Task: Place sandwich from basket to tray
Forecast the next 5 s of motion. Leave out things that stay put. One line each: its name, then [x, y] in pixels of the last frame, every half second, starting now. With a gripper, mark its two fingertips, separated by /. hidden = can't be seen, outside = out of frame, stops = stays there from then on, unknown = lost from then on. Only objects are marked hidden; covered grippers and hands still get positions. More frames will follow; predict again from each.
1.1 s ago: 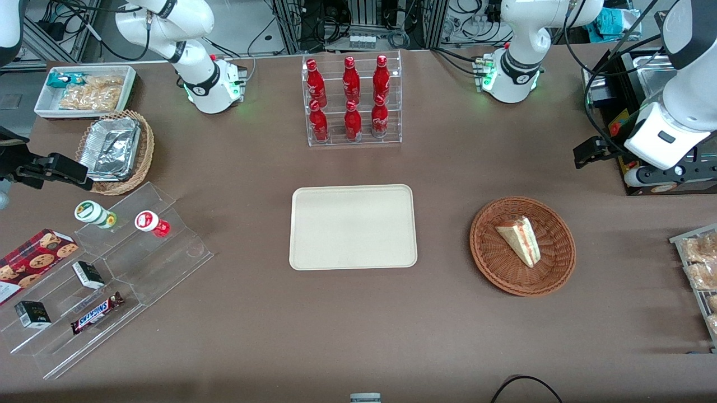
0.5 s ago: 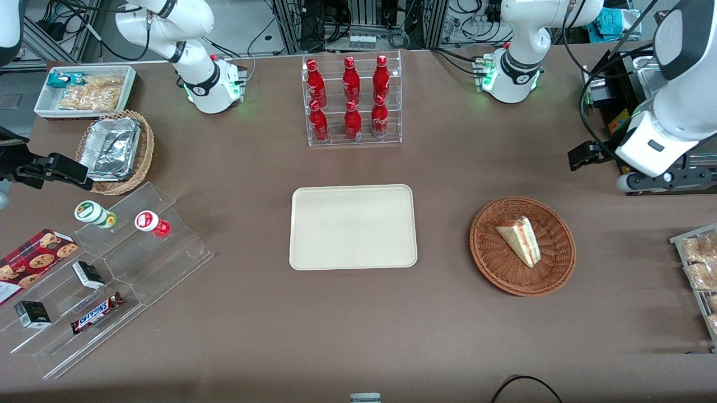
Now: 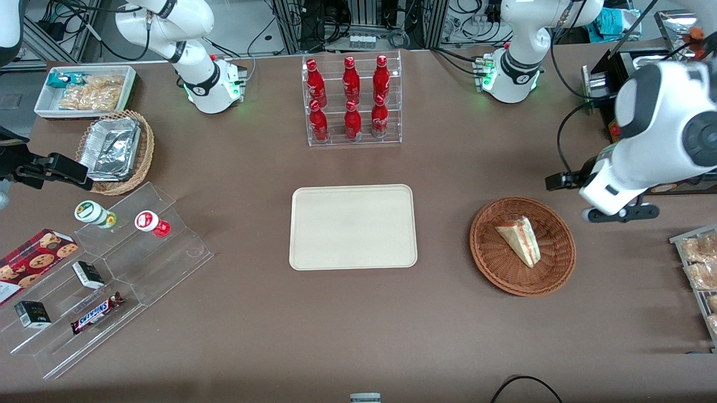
triangular sandwich: [520, 241] [520, 241] [520, 241] [520, 241] [520, 241] [519, 240] [508, 238] [464, 234] [403, 229] [363, 223] [361, 225]
gripper: [552, 186]/[591, 183] [533, 212]/[566, 207] [520, 226]/[546, 211] [521, 231]/[540, 209] [512, 239]/[528, 216] [513, 234]/[522, 223] [509, 224]/[513, 221] [462, 217]/[466, 215] [397, 213]/[401, 211] [360, 208]/[365, 207] [355, 212]/[367, 208]

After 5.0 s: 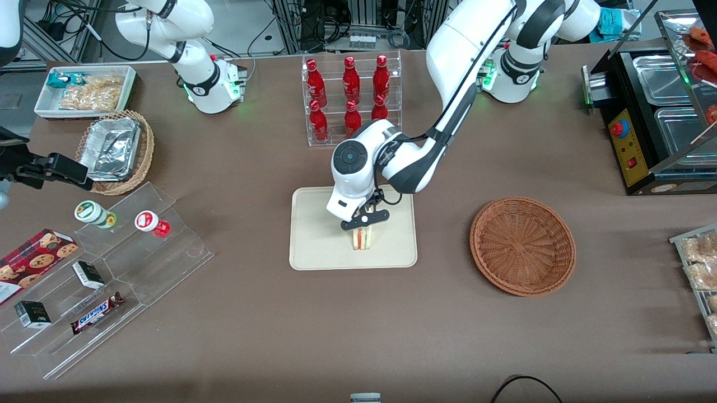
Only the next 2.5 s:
gripper: [356, 211]/[367, 208] [352, 205]/[382, 197] [420, 203]/[454, 192] [489, 194]/[526, 188] [550, 162]/[590, 161] [592, 153]/[637, 153]

